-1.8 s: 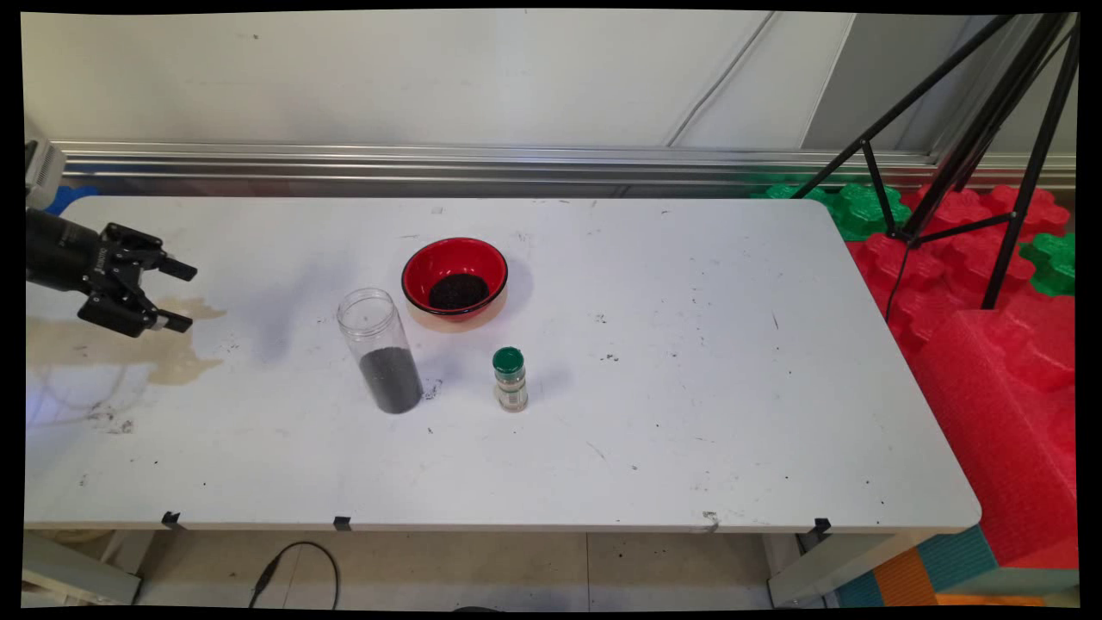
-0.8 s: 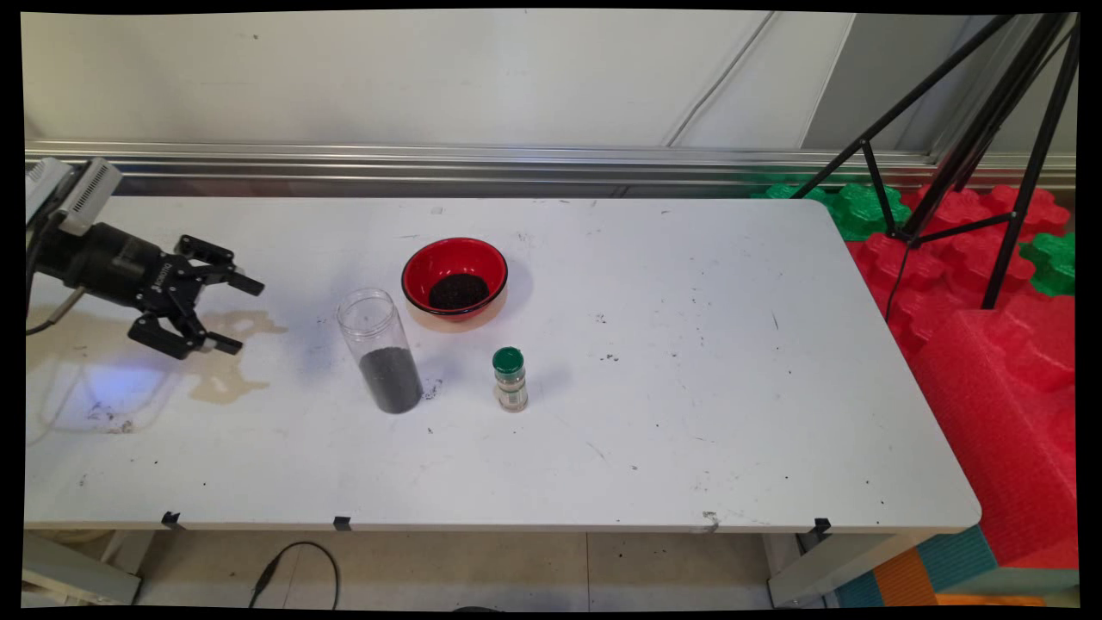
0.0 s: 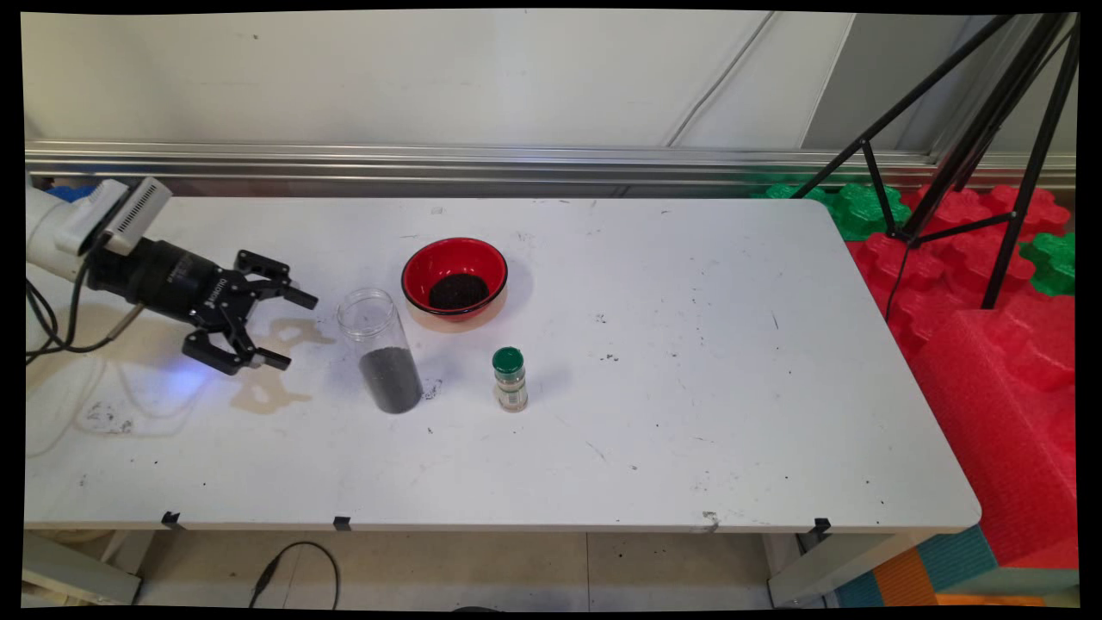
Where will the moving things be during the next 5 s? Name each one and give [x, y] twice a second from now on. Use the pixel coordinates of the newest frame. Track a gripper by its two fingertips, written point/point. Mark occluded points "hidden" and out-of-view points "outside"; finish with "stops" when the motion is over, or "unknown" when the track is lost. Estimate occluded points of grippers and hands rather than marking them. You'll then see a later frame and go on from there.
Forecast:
clear jar of dark granules: [381, 351] [381, 351] [381, 351] [381, 351] [381, 351] [382, 351] [387, 349] [390, 345] [393, 335] [400, 308] [409, 271]
black two-finger gripper: [315, 303]/[288, 363] [340, 311]/[314, 371] [367, 318]/[341, 378] [385, 321]/[360, 380] [402, 323]/[378, 382] [412, 325]/[388, 381] [418, 328]/[396, 378] [421, 331]/[405, 371] [423, 325]/[411, 359] [428, 301]/[419, 333] [435, 268]/[428, 297]

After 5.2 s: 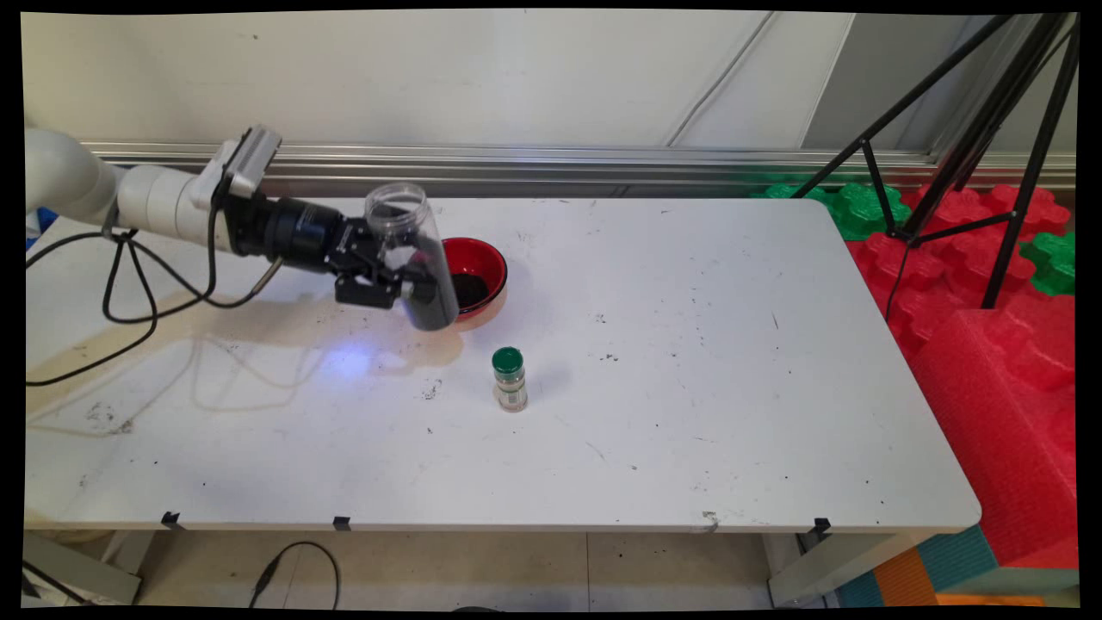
clear jar of dark granules: [413, 257] [428, 203] [436, 153] [437, 132] [437, 110] [437, 123] [437, 138] [437, 159] [437, 175] [437, 186] [437, 192]
black two-finger gripper: [437, 255]/[432, 282] [447, 205]/[445, 227] [463, 157]/[462, 172] [459, 129]/[462, 150] [455, 102]/[462, 127] [455, 111]/[461, 144] [456, 124]/[458, 166] [456, 142]/[456, 185] [458, 158]/[453, 197] [459, 171]/[453, 205] [460, 180]/[452, 210]

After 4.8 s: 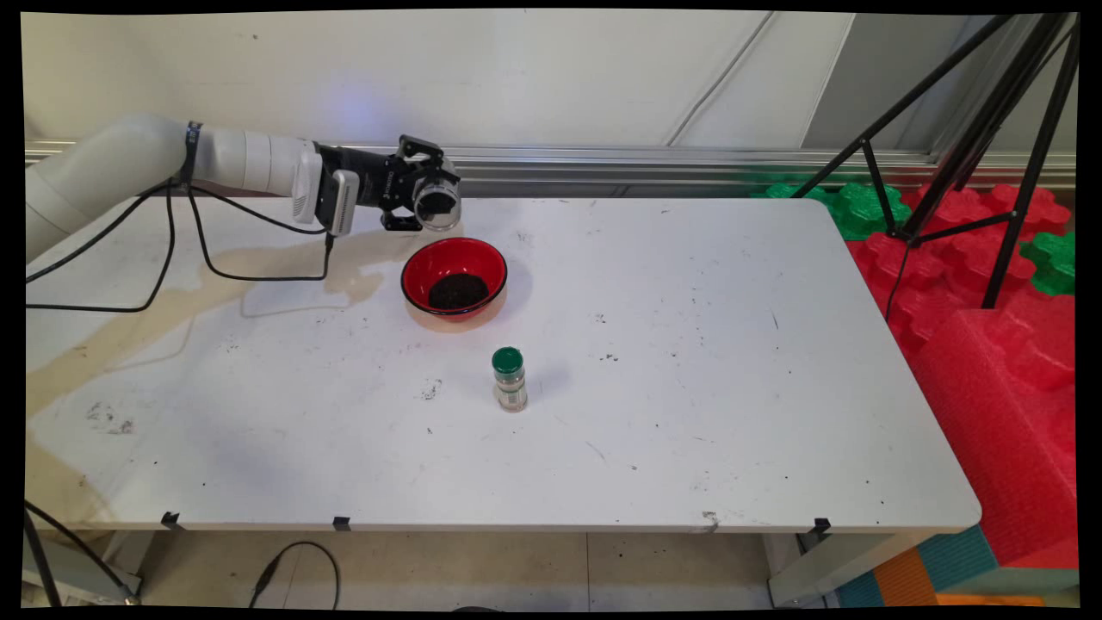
clear jar of dark granules: [437, 191] [437, 193] [439, 191] [439, 188] [441, 182] [443, 175] [446, 171] [448, 168] [451, 164] stops
black two-finger gripper: [460, 179]/[453, 210] [460, 181]/[451, 210] [462, 181]/[453, 207] [463, 178]/[455, 200] [465, 174]/[457, 192] [467, 168]/[462, 182] [472, 164]/[467, 174] [474, 161]/[469, 170] [477, 158]/[474, 165] stops

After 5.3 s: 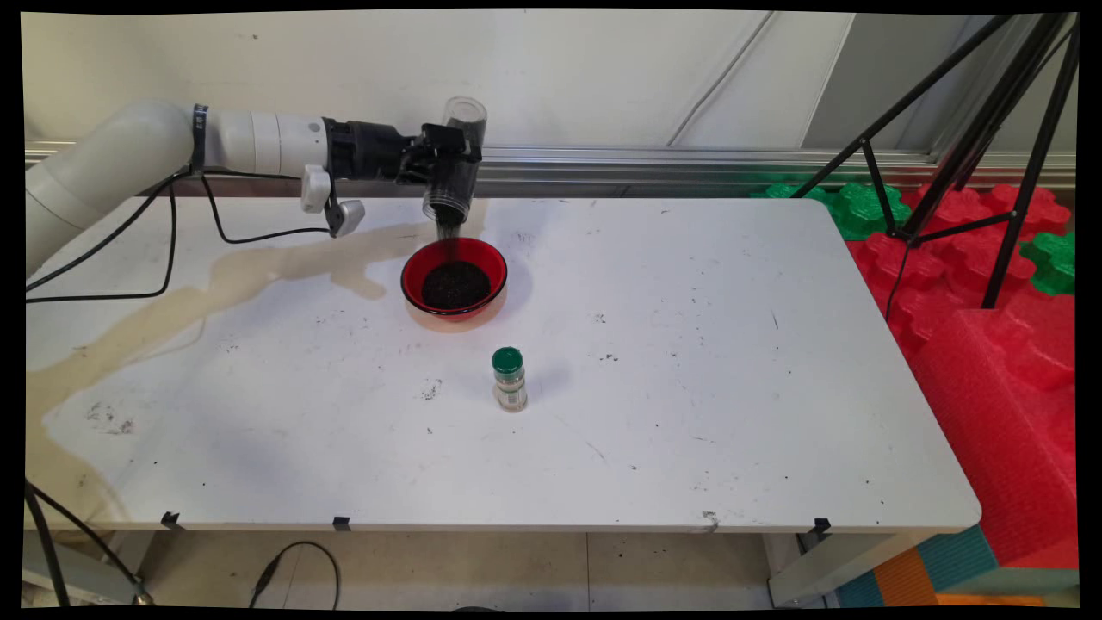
clear jar of dark granules: [456, 162] [455, 163] [454, 165] [453, 167] [451, 171] [449, 175] [447, 176] [445, 159] [444, 140] [443, 130] [441, 124]
black two-finger gripper: [480, 157]/[477, 162] [480, 158]/[476, 164] [479, 159]/[476, 166] [478, 162]/[475, 172] [475, 164]/[471, 181] [473, 164]/[467, 190] [471, 158]/[463, 197] [467, 140]/[466, 183] [464, 127]/[467, 168] [462, 121]/[468, 159] [460, 117]/[467, 146]

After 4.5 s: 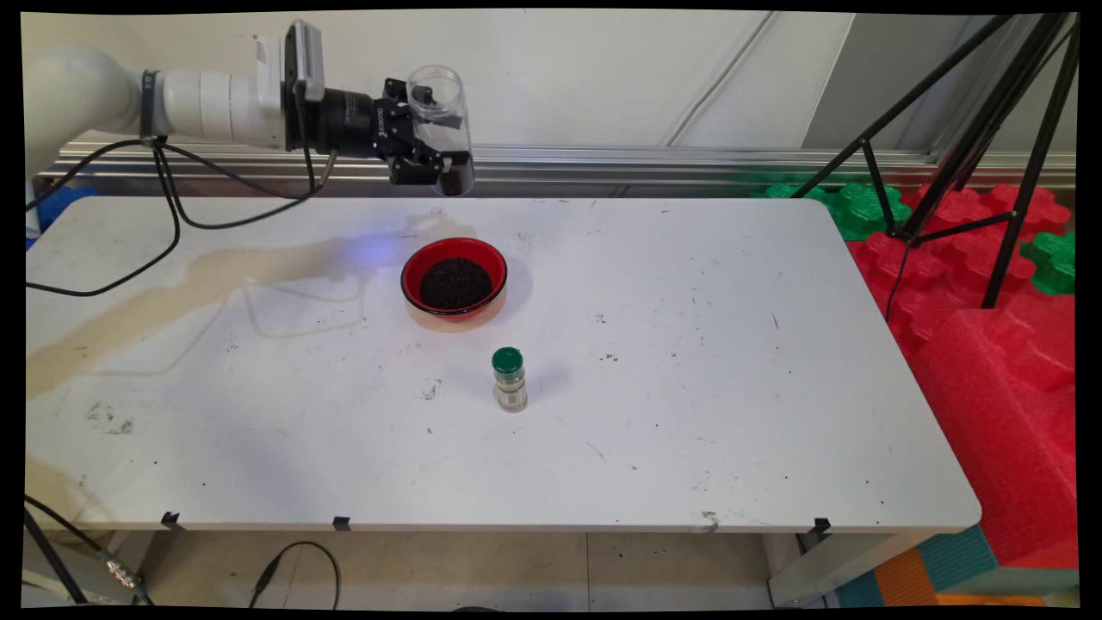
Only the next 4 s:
clear jar of dark granules: [443, 129] [441, 124] [436, 129] [429, 160] [423, 202] [415, 253] [411, 303] [412, 326] [413, 349]
black two-finger gripper: [462, 121]/[468, 158] [460, 117]/[466, 147] [457, 126]/[464, 152] [452, 156]/[456, 181] [445, 197]/[448, 225] [441, 250]/[437, 284] [437, 301]/[429, 339] [439, 320]/[429, 358] [440, 339]/[429, 377]

